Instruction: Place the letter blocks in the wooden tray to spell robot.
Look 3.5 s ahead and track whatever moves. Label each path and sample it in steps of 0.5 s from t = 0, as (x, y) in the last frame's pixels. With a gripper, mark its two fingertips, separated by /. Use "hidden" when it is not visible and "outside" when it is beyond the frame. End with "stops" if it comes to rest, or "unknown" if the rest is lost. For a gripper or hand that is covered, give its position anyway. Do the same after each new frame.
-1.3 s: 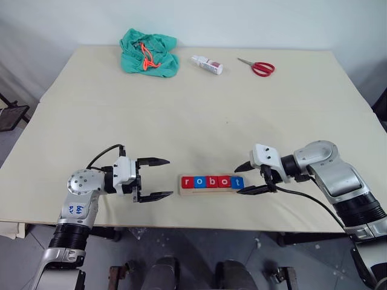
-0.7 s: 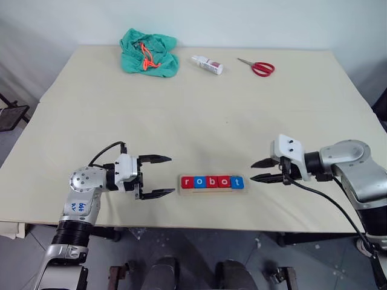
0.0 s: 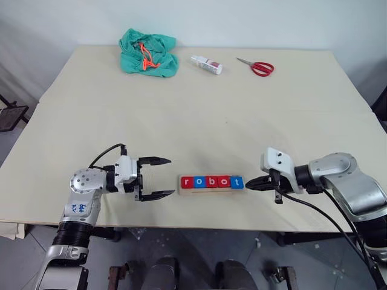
blue letter t block: (237, 182) (234, 182) (232, 181) (230, 179) stops
left gripper: (172, 161)/(175, 191) (171, 161)/(174, 191) (170, 161)/(174, 191) (170, 161)/(174, 191) (170, 161)/(174, 191) (166, 160)/(170, 188) (158, 152)/(165, 178) (149, 149)/(158, 177)
right gripper: (246, 184)/(245, 187) (243, 183)/(242, 185) (240, 182)/(239, 184) (237, 183)/(237, 186) (235, 185)/(235, 187) (250, 175)/(248, 180) (261, 164)/(257, 181) (268, 157)/(262, 181)

